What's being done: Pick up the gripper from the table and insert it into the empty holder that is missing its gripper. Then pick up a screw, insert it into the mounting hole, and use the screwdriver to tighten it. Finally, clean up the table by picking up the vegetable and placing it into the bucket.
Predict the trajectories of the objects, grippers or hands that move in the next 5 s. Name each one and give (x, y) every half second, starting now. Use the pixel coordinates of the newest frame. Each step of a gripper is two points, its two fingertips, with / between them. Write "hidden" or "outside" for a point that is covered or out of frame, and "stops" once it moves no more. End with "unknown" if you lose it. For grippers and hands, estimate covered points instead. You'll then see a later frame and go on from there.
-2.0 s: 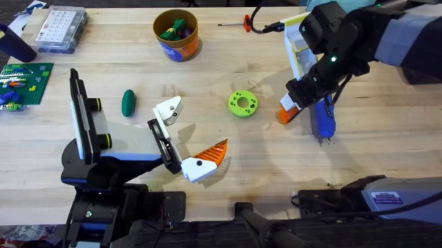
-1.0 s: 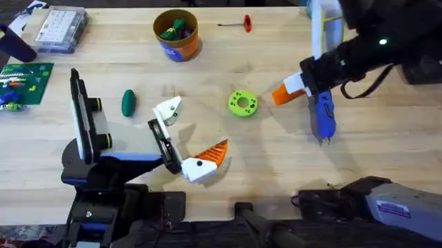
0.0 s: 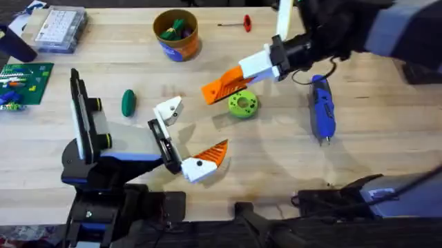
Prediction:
orange ribbed gripper finger: (218, 90) (210, 100) (204, 104) (197, 106) (195, 108) (194, 108) (192, 108) (189, 105) (187, 103) (183, 105) (180, 106)
robot's left gripper: (210, 108)/(230, 141) (210, 108)/(230, 141) (210, 108)/(230, 141) (210, 108)/(230, 141) (210, 108)/(230, 141) (210, 108)/(230, 142) (209, 108)/(229, 140) (207, 106)/(228, 138) (206, 105)/(228, 137) (205, 105)/(227, 135) (203, 104)/(226, 131)
robot's right gripper: (228, 82)/(228, 82) (219, 93)/(219, 93) (212, 100)/(212, 100) (204, 100)/(204, 100) (203, 101)/(203, 101) (203, 101)/(203, 101) (199, 98)/(199, 98) (194, 97)/(194, 97) (190, 94)/(190, 94) (181, 99)/(181, 99) (178, 98)/(178, 98)

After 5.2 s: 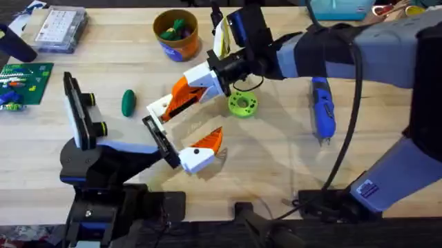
robot's left gripper: (203, 104)/(225, 131) (205, 106)/(227, 135) (211, 110)/(230, 143) (211, 110)/(230, 143) (211, 110)/(230, 143) (211, 110)/(230, 143) (211, 110)/(230, 143) (207, 106)/(228, 137) (207, 106)/(228, 137) (207, 106)/(228, 137) (209, 109)/(229, 141)
robot's right gripper: (178, 98)/(178, 98) (177, 92)/(183, 98) (192, 81)/(198, 90) (202, 84)/(208, 93) (202, 94)/(206, 102) (202, 107)/(202, 107) (202, 108)/(202, 108) (195, 101)/(195, 101) (193, 104)/(193, 104) (192, 103)/(194, 106) (189, 105)/(193, 109)

